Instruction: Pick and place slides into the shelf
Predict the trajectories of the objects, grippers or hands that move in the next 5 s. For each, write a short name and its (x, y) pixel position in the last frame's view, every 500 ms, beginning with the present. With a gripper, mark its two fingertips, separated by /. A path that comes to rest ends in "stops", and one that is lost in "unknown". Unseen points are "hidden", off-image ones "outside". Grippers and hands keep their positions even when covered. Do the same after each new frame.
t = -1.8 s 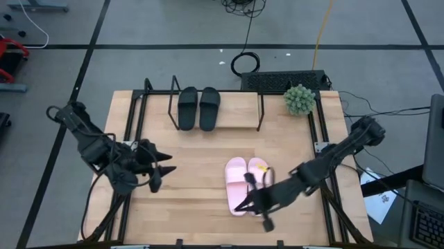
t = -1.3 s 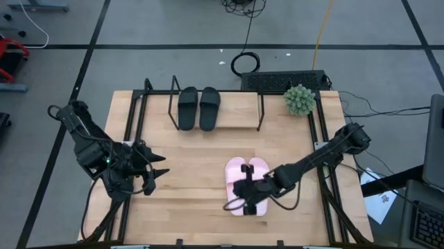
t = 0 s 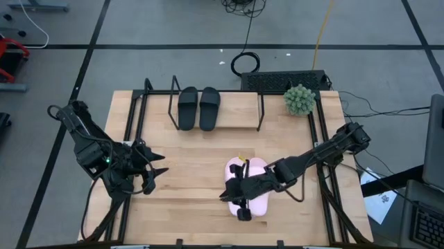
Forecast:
pink slide sandal: (237, 186) (237, 186) (237, 186) (237, 186) (237, 186) (237, 186) (237, 186) (237, 186) (237, 183) (237, 177) (237, 175)
robot's right gripper: (220, 201)/(220, 199) (241, 204)/(241, 204) (234, 200)/(234, 198) (238, 197)/(238, 190) (240, 191)/(240, 184) (235, 185)/(235, 178) (236, 184)/(236, 177) (236, 182)/(237, 175) (236, 173)/(237, 167) (236, 168)/(238, 162) (236, 167)/(237, 164)

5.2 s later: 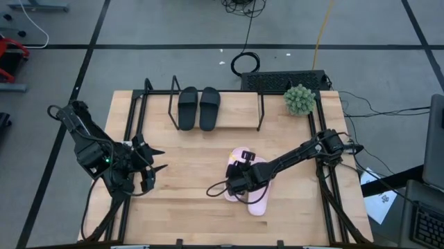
pink slide sandal: (237, 174) (238, 170) (235, 153) (231, 126) (229, 104) (230, 103) (231, 104) (231, 104) (231, 105) (229, 109) (228, 109)
robot's left gripper: (165, 153)/(168, 165) (166, 154)/(169, 165) (166, 152)/(169, 163) (165, 140)/(170, 151) (153, 122)/(160, 131) (147, 113)/(154, 122) stops
robot's right gripper: (236, 166)/(236, 165) (240, 159)/(240, 159) (230, 143)/(230, 143) (227, 113)/(227, 113) (227, 91)/(227, 91) (228, 93)/(228, 93) (230, 95)/(230, 95) stops

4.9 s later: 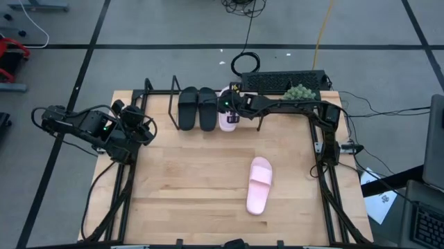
robot's right gripper: (228, 97)/(228, 97) (226, 97)/(226, 97) (226, 98)/(226, 98) (226, 98)/(226, 97) (226, 103)/(227, 101) (226, 105)/(227, 99) (225, 105)/(227, 98) (230, 133)/(231, 124) (248, 180)/(249, 171) (256, 186)/(256, 178) (260, 184)/(261, 176)

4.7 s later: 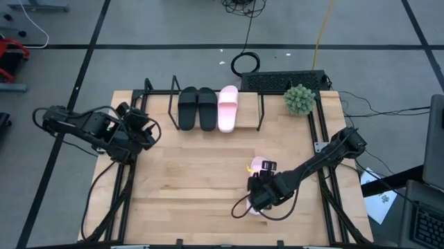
pink slide sandal: (259, 185) (260, 184) (261, 182) (257, 171) (248, 135) (245, 109) (246, 101) (247, 101) (247, 100) (247, 102) (247, 105)
robot's right gripper: (259, 186)/(260, 177) (261, 182)/(263, 174) (264, 173)/(265, 168) (261, 163)/(262, 163) (252, 120)/(252, 120) (248, 89)/(248, 88) stops

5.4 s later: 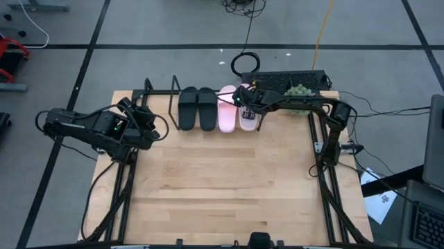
robot's right gripper: (248, 96)/(248, 96) (246, 99)/(246, 99) (246, 100)/(246, 99) (245, 102)/(246, 98) (244, 105)/(245, 99) (244, 106)/(245, 101) (244, 105)/(245, 100) (246, 104)/(247, 97) (244, 103)/(245, 94) (241, 104)/(242, 96) (242, 106)/(243, 97)

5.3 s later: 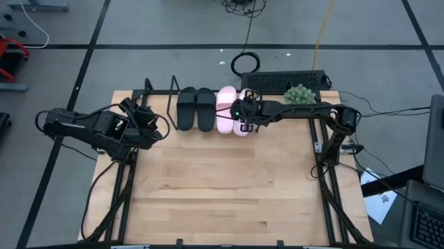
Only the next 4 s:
robot's right gripper: (242, 111)/(243, 103) (243, 107)/(245, 99) stops

